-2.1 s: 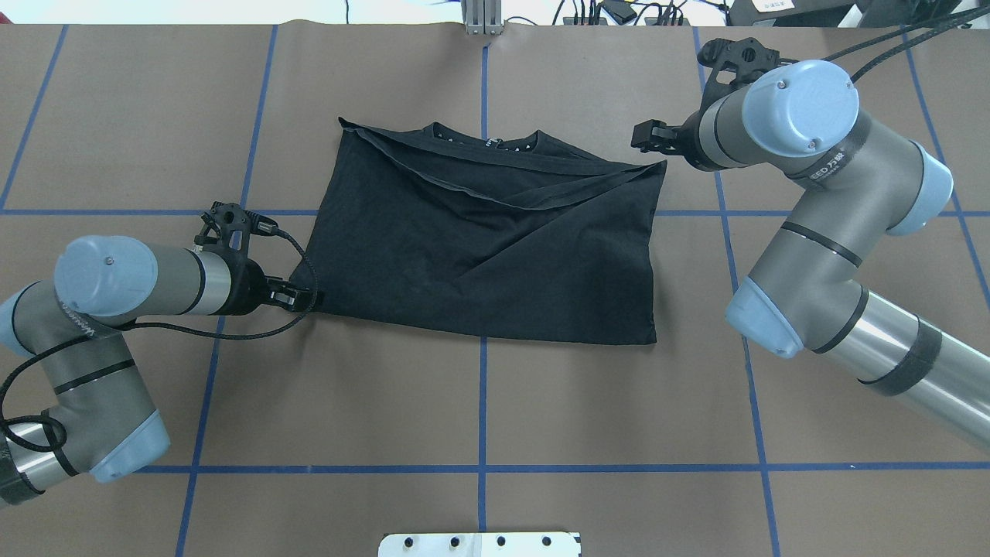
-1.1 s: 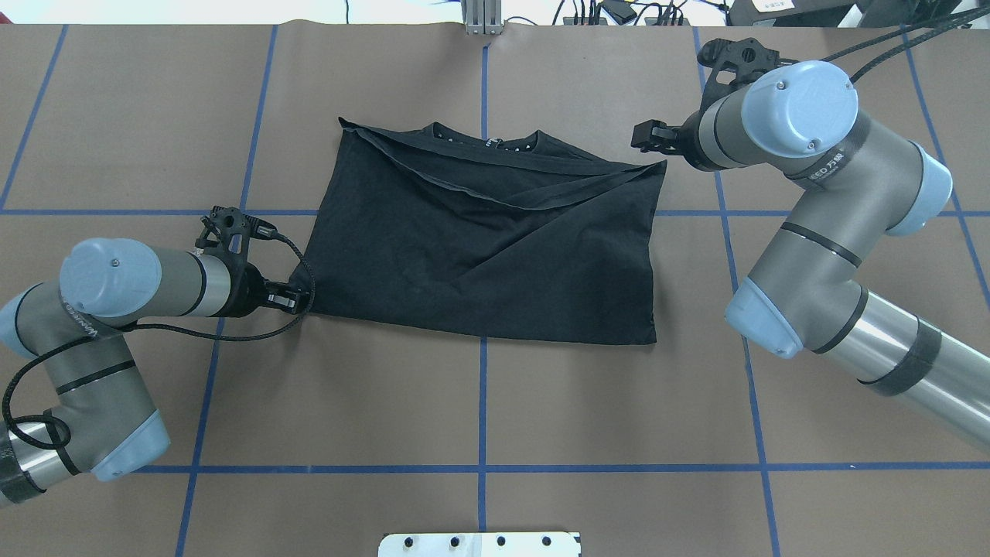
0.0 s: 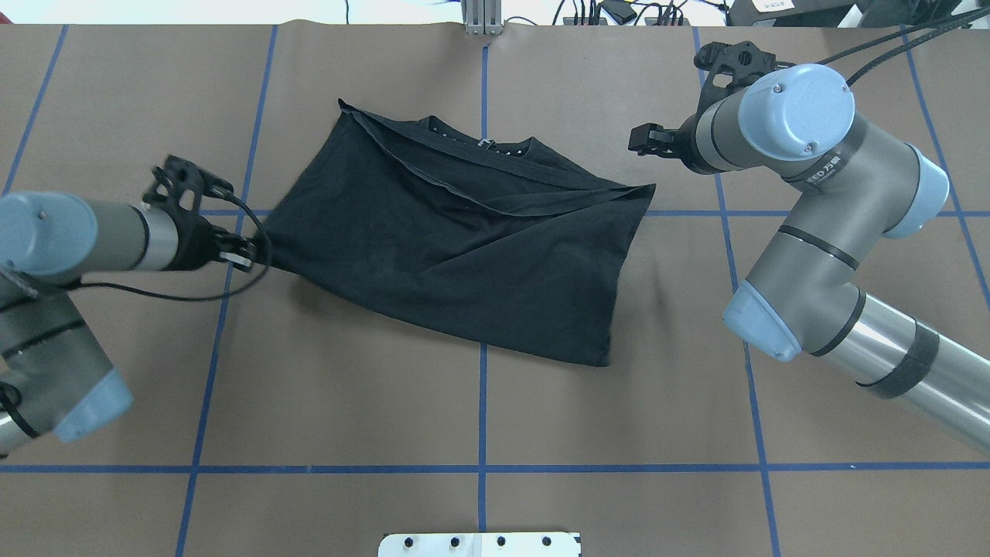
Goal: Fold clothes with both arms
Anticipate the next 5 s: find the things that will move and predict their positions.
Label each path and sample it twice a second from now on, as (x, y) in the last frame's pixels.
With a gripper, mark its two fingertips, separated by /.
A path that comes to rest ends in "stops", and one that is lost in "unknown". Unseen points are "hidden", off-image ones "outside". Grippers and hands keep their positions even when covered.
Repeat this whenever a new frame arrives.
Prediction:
black T-shirt: (459, 235) (403, 210) (350, 187) (350, 187) (350, 187) (350, 187) (350, 187) (350, 187) (350, 187) (350, 187) (353, 196)
robot's left gripper: (261, 248)/(262, 249) (204, 143)/(205, 143) (198, 61)/(207, 67) (155, 41)/(193, 70) (132, 58)/(174, 89) stops
robot's right gripper: (643, 149)/(702, 160) (634, 157)/(693, 167) (625, 164)/(683, 173) (583, 179)/(640, 189) (473, 162)/(526, 181) (451, 176)/(499, 195) (459, 188)/(500, 203) (461, 198)/(496, 211) (459, 204)/(489, 215) (466, 210)/(467, 210) (458, 216)/(458, 216)

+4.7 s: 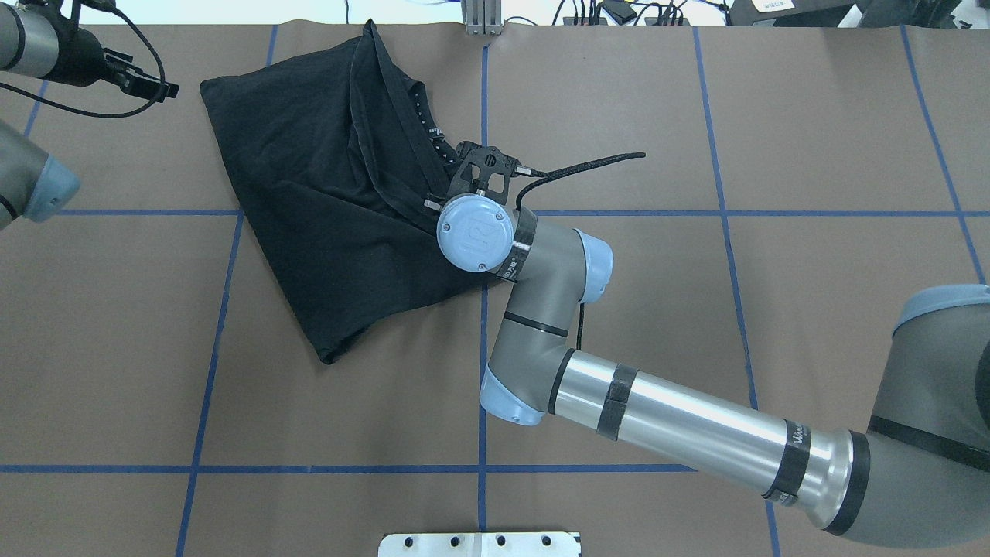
black T-shirt: (350, 187) (355, 203) (390, 237) (411, 257) stops
robot's right gripper: (462, 211)/(462, 211) (469, 224)/(469, 224) (517, 292)/(517, 292) (520, 320)/(521, 320) (500, 268)/(540, 275) (432, 228)/(492, 235) (433, 246)/(479, 246) (427, 252)/(460, 252) (424, 257)/(453, 257) (428, 263)/(449, 262) (437, 262)/(437, 262)

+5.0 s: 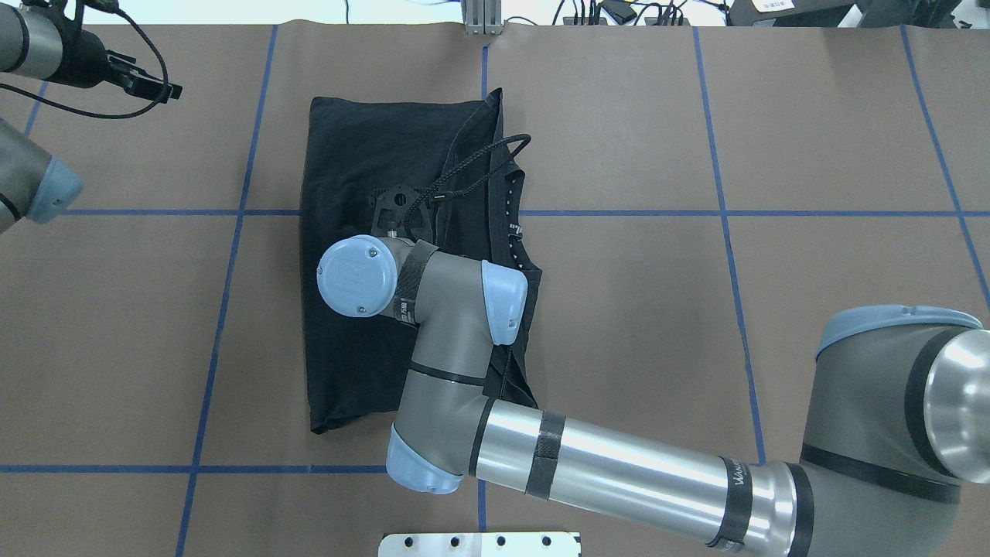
black T-shirt: (415, 260) (415, 260) (415, 260) (428, 264) (433, 266) (433, 266) (433, 266) (433, 266) (433, 266) (434, 267) (442, 275)
robot's right gripper: (437, 262)/(437, 262) (442, 249)/(442, 249) (512, 250)/(512, 250) (547, 272)/(548, 272) (511, 266)/(549, 265) (482, 332)/(542, 330) (513, 356)/(540, 353) (527, 355)/(533, 354) (524, 351)/(524, 351) (550, 362)/(550, 362) (561, 397)/(561, 397)

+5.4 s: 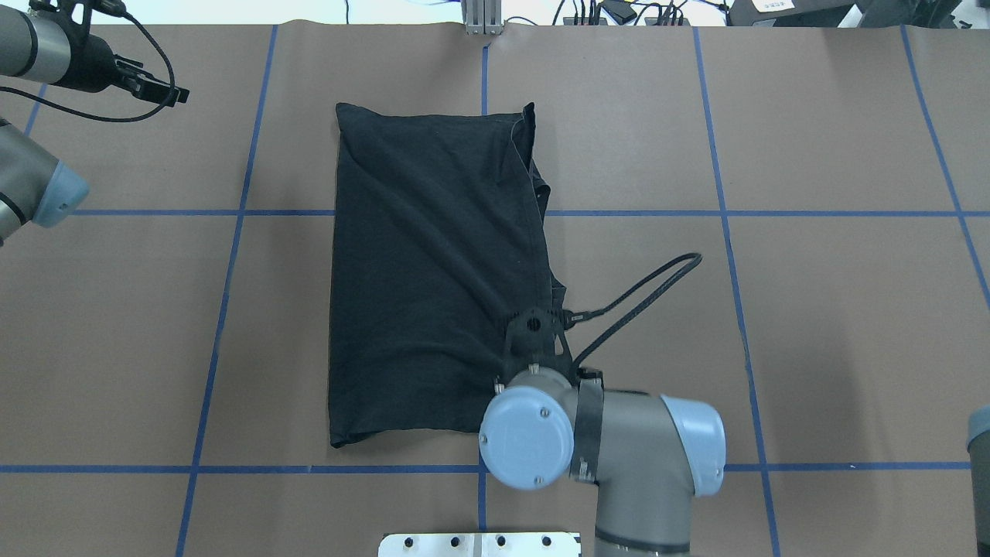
robot's left gripper: (144, 70)/(186, 96) (153, 65)/(198, 84) (239, 125)/(284, 125) (310, 269)/(354, 259) (342, 383)/(392, 370) (329, 410)/(380, 398) (331, 418)/(379, 407) (338, 418)/(372, 411) (348, 416)/(364, 413) (357, 414)/(357, 414) (358, 414)/(359, 414)
robot's right gripper: (542, 373)/(562, 372) (511, 293)/(576, 291) (535, 287)/(601, 292) (547, 309)/(612, 322) (540, 325)/(602, 339) (541, 329)/(603, 342) (542, 329)/(604, 342) (542, 329)/(604, 342) (544, 331)/(605, 344) (549, 334)/(608, 345) (527, 332)/(583, 343)

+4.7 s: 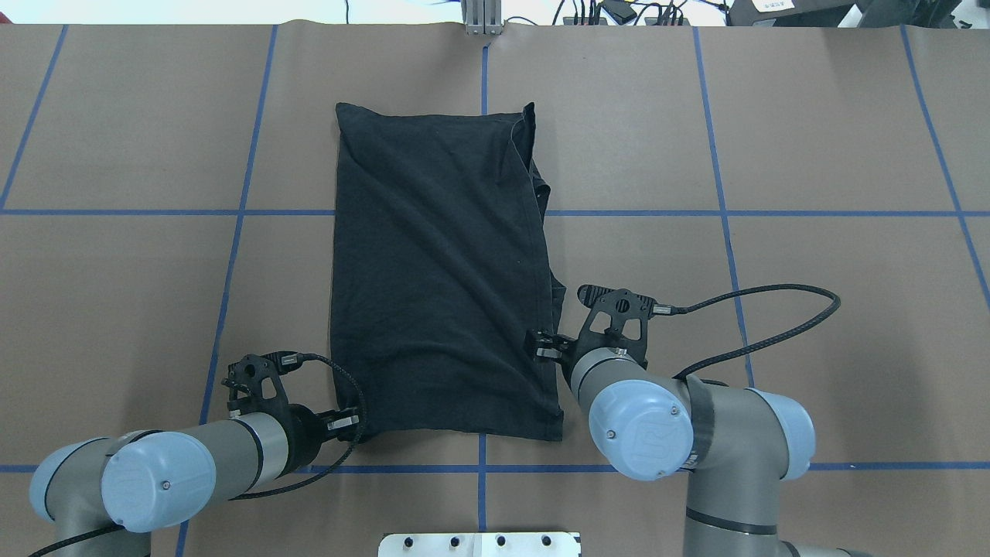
black T-shirt: (442, 275) (442, 275) (443, 276) (453, 287) (462, 297) (472, 309) (489, 346) (496, 333) (506, 299) (505, 276) (505, 260)
robot's left gripper: (357, 414)/(358, 414) (359, 414)/(359, 414) (359, 414)/(360, 414) (361, 414)/(361, 413) (364, 413)/(364, 413) (375, 421)/(376, 421) (389, 453)/(390, 453) (400, 389)/(400, 389) (418, 305)/(419, 305) (423, 228)/(423, 228) (413, 186)/(413, 185)
robot's right gripper: (544, 334)/(603, 345) (522, 333)/(576, 344) (508, 337)/(553, 348) (509, 338)/(537, 345) (522, 343)/(525, 344) (549, 380)/(552, 380) (552, 426)/(555, 427) (562, 380)/(566, 381) (583, 332)/(586, 333) (579, 282)/(582, 283) (577, 245)/(580, 246)

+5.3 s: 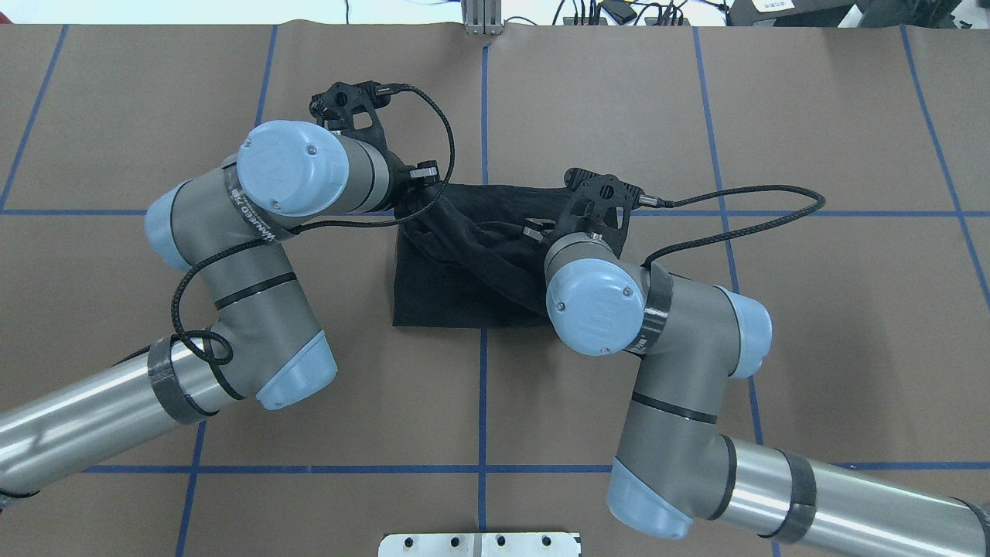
black T-shirt: (506, 255) (511, 242) (517, 229) stops
robot's left gripper: (414, 183)/(415, 183) (419, 180)/(419, 180) (415, 177)/(416, 177) (402, 156)/(433, 152) (316, 136)/(372, 143) (298, 135)/(353, 144) (297, 135)/(352, 144) (297, 135)/(352, 144) (286, 132)/(342, 142) (167, 99)/(231, 122) outside/(47, 122)
robot's right gripper: (564, 228)/(567, 228) (563, 197)/(566, 198) (578, 189)/(581, 190) (542, 163)/(570, 171) (487, 199)/(545, 212) (482, 250)/(513, 255) (522, 192)/(522, 192) (554, 129)/(554, 129) (532, 95)/(539, 95) (584, 102)/(634, 97) (755, 121)/(815, 107)

